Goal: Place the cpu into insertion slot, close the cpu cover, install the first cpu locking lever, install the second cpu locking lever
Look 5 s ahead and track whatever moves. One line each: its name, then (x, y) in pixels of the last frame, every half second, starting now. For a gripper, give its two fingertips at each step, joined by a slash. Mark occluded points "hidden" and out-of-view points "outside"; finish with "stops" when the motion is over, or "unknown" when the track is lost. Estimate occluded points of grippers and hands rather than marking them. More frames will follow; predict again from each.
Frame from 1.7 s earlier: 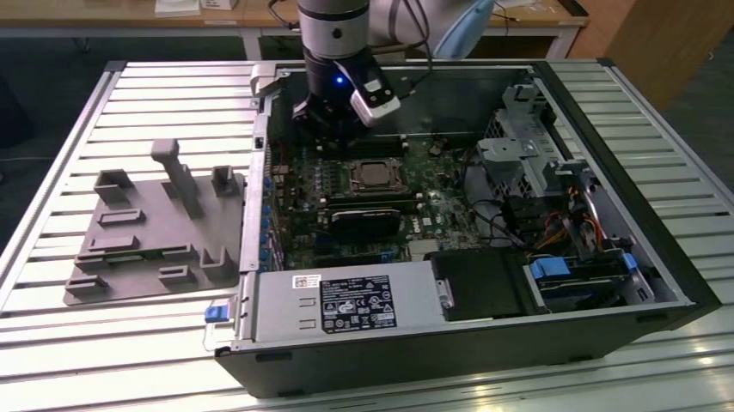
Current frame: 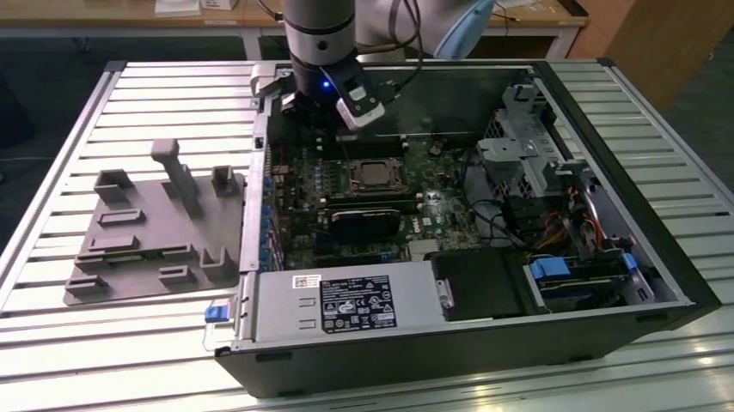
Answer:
metal cpu locking lever: (345, 149) (345, 149) (348, 147) (354, 148) (366, 151) stops
gripper: (333, 145)/(333, 145) (333, 141)/(333, 141) (340, 140)/(340, 140) (353, 140)/(353, 140) (362, 139)/(362, 139) (362, 139)/(362, 139) (366, 141)/(366, 141) (370, 142)/(370, 142) (373, 144)/(373, 144) (374, 148)/(374, 148) (375, 150)/(375, 150)

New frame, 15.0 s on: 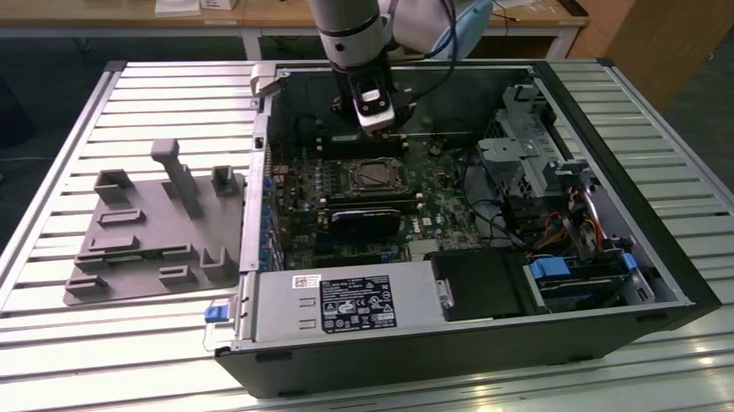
gripper: (383, 149)/(382, 149) (383, 150)/(382, 150) (381, 153)/(381, 153) (379, 160)/(379, 160) (379, 167)/(379, 167) stops

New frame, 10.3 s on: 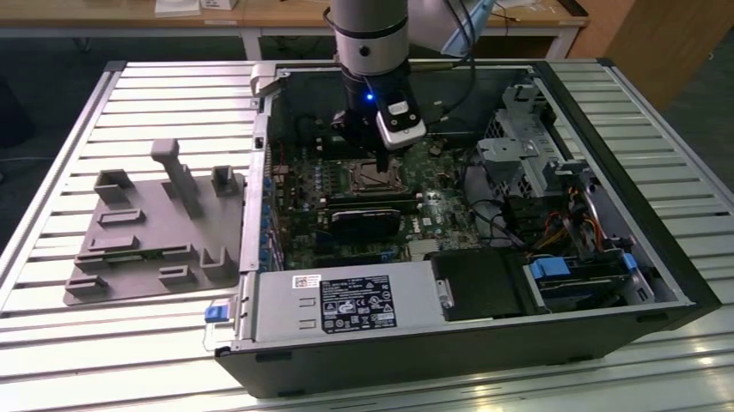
gripper: (384, 172)/(384, 172) (383, 174)/(383, 174) (377, 177)/(377, 177) (375, 179)/(375, 179) (375, 181)/(375, 181) (374, 184)/(374, 184) (369, 185)/(369, 185) (366, 187)/(366, 187) stops

